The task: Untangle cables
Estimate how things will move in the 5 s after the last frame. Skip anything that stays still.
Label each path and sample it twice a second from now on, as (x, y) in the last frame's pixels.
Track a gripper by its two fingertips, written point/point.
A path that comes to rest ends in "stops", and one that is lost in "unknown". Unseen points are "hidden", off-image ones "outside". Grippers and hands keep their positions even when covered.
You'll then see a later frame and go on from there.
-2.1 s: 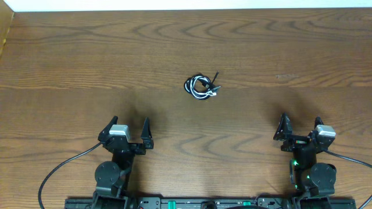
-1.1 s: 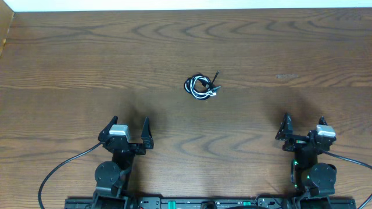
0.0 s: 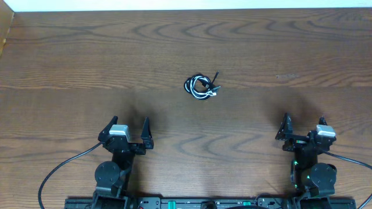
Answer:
white cable: (199, 87) (199, 87) (199, 87) (199, 87) (199, 87) (199, 87) (199, 87) (199, 87) (199, 87) (200, 90) (206, 103)
black cable: (202, 86) (202, 86) (202, 86) (202, 86) (202, 86) (202, 86) (202, 86) (202, 86) (202, 86) (202, 88) (208, 102)
robot's left gripper: (118, 117)/(148, 119) (120, 118)/(149, 120) (122, 121)/(150, 122) (128, 124)/(156, 124) (133, 133)/(160, 133) (142, 106)/(168, 107) (139, 86)/(166, 84) (141, 68)/(168, 66) (162, 83)/(186, 84) (183, 91)/(198, 93) (196, 102)/(199, 102)
robot's right gripper: (286, 114)/(318, 118) (286, 114)/(317, 118) (283, 117)/(315, 121) (279, 110)/(310, 113) (275, 107)/(307, 109) (268, 107)/(298, 108) (268, 106)/(298, 108) (268, 106)/(298, 108) (268, 108)/(298, 110) (268, 111)/(298, 113) (268, 111)/(298, 113)

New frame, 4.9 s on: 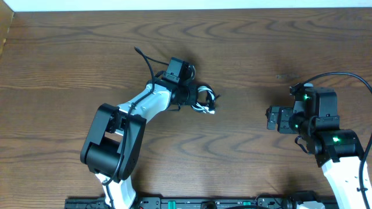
white cable: (202, 99) (220, 118) (219, 122) (219, 124) (219, 124) (218, 124) (218, 124) (217, 124) (219, 123) stops
black cable: (205, 98) (223, 118) (221, 123) (220, 124) (220, 124) (220, 124) (220, 125) (219, 125) (223, 124) (227, 122) (231, 121)
robot's left gripper: (193, 97)/(196, 97) (213, 114)/(214, 113) (215, 116)/(215, 115) (216, 116)/(217, 116) (215, 118)/(216, 118) (215, 118)/(216, 118) (215, 118)/(216, 118) (215, 118)/(216, 118) (215, 118)/(216, 118) (204, 127)/(204, 126) (195, 128)/(196, 127)
robot's right gripper: (267, 112)/(298, 113) (260, 112)/(288, 116) (242, 116)/(261, 121) (230, 128)/(244, 129) (232, 119)/(251, 119) (216, 136)/(229, 130) (222, 131)/(236, 125) (216, 137)/(229, 132) (224, 138)/(224, 138) (247, 136)/(247, 136) (275, 136)/(275, 136)

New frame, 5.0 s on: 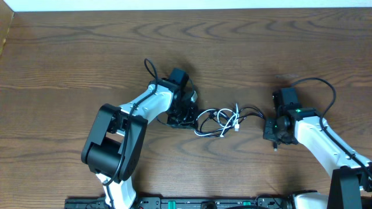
white cable: (221, 121) (226, 120) (239, 119) (239, 119) (239, 119) (239, 119) (239, 119) (233, 116) (203, 103) (200, 106) (211, 114)
black cable: (231, 121) (232, 119) (241, 114) (241, 114) (241, 114) (240, 114) (240, 114) (234, 111) (207, 97) (210, 102) (226, 112)
robot's left gripper: (195, 128)/(196, 127) (173, 105)/(174, 105) (162, 98)/(175, 95) (197, 98)/(211, 101) (226, 103)/(239, 109) (239, 112)/(251, 119) (242, 117)/(246, 120) (237, 110)/(237, 110) (203, 80)/(204, 80) (207, 90)/(208, 91) (226, 108)/(226, 108)
robot's right gripper: (275, 136)/(275, 136) (279, 137)/(279, 137) (281, 134)/(292, 140) (276, 132)/(290, 139) (275, 132)/(289, 139) (275, 132)/(289, 140) (275, 132)/(289, 140) (275, 133)/(289, 141) (276, 134)/(289, 141) (255, 125)/(271, 129) (241, 105)/(254, 103)

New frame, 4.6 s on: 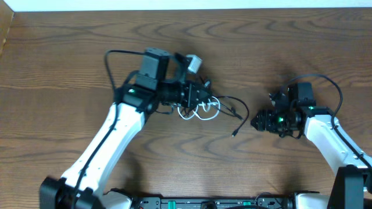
white cable: (201, 107) (214, 116) (225, 123) (232, 128) (248, 129) (238, 125) (214, 120) (165, 110) (139, 102) (135, 96) (166, 105)
black cable: (213, 103) (229, 115) (243, 125) (251, 131) (271, 138) (272, 137) (279, 137) (290, 138) (294, 137) (292, 135) (265, 128)
robot's left gripper: (213, 95)/(213, 95) (227, 109)/(228, 109) (238, 117)/(238, 117) (238, 115)/(239, 115) (215, 114)/(216, 114) (191, 110)/(192, 110) (155, 101)/(156, 101) (105, 89)/(105, 89) (61, 73)/(62, 72) (120, 81)/(120, 80) (169, 86)/(173, 85)
robot's right gripper: (251, 121)/(266, 124) (239, 106)/(250, 104) (230, 107)/(235, 105) (233, 110)/(233, 110) (275, 124)/(275, 124) (280, 125)/(280, 125) (296, 132)/(296, 132) (316, 137)/(316, 137) (318, 138)/(318, 138) (310, 133)/(310, 133) (274, 113)/(274, 113)

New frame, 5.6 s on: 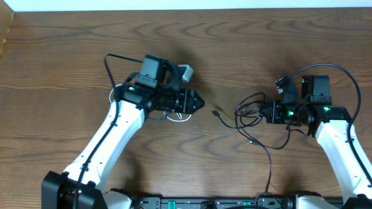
black cable: (256, 125) (256, 125) (254, 126) (252, 124) (255, 117) (249, 115) (237, 118) stops
robot's left gripper: (192, 102)/(205, 104) (221, 110)/(232, 116) (226, 108)/(238, 115) (229, 114)/(230, 114) (203, 97)/(204, 97) (180, 91)/(182, 91) (179, 92)/(191, 94) (208, 109)/(220, 114) (233, 120)/(243, 127) (242, 120)/(252, 127) (245, 121)/(253, 128)
robot's right gripper: (261, 110)/(261, 110) (261, 110)/(261, 110) (254, 112)/(254, 112) (253, 113)/(253, 113) (279, 126)/(279, 126) (250, 114)/(251, 114) (252, 114)/(257, 114) (269, 119)/(275, 121) (278, 124)/(283, 126) stops

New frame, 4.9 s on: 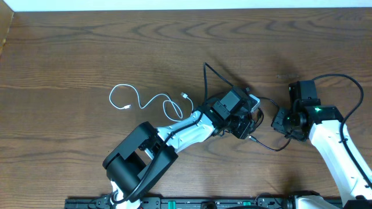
black cable: (237, 118) (237, 118) (237, 118) (237, 118) (248, 124) (250, 128) (252, 126) (248, 126) (240, 124) (239, 125) (243, 126)
robot's left gripper: (245, 121)/(255, 129) (245, 121)/(252, 127) (247, 125)/(253, 129) (249, 127)/(249, 127) (250, 119)/(251, 120) (252, 120)/(253, 120) (260, 113)/(261, 114) (259, 107)/(259, 108) (234, 92)/(235, 92) (248, 93)/(249, 94) (246, 96)/(247, 97)
robot's right gripper: (278, 125)/(284, 128) (278, 125)/(284, 128) (278, 127)/(284, 129) (278, 127)/(284, 130) (261, 115)/(267, 118) (240, 112)/(248, 113) (238, 104)/(245, 105) (237, 111)/(242, 113) (232, 97)/(238, 101) (226, 93)/(231, 96) (253, 120)/(261, 125)

